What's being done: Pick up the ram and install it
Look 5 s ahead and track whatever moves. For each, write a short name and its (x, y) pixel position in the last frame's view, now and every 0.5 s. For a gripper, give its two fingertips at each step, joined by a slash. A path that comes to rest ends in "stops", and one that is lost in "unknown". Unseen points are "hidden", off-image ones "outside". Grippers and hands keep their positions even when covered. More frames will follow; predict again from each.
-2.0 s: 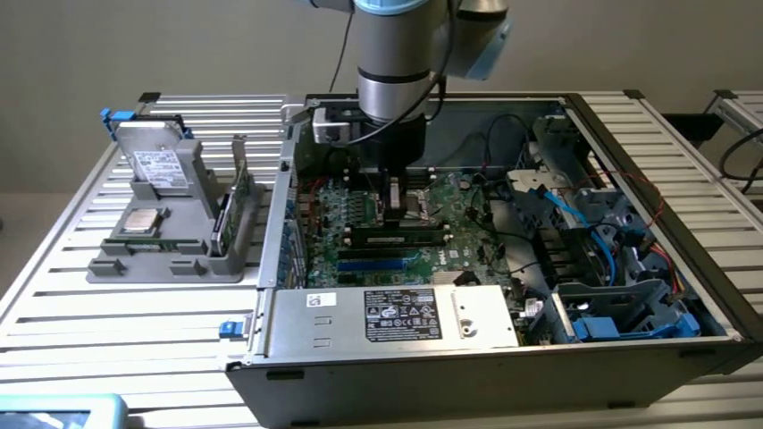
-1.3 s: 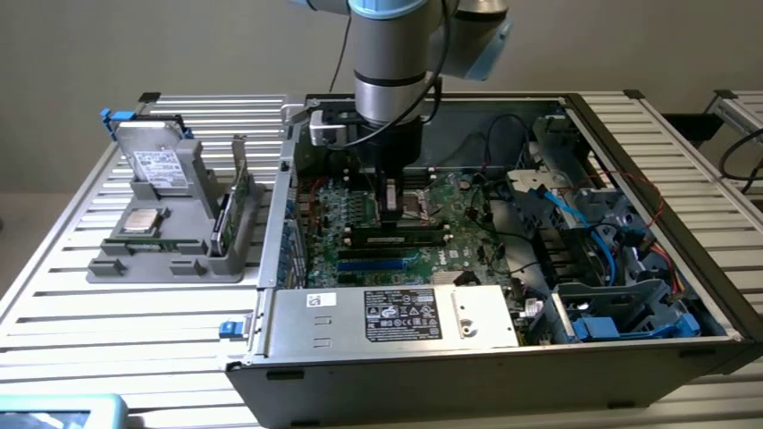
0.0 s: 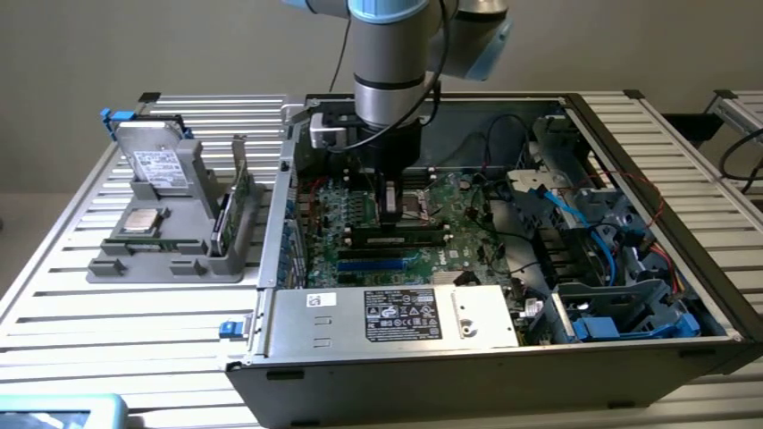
gripper: (388, 231)/(388, 231) (387, 232)/(387, 232) (388, 228)/(388, 229) (395, 227)/(395, 227) (404, 225)/(404, 225) stops

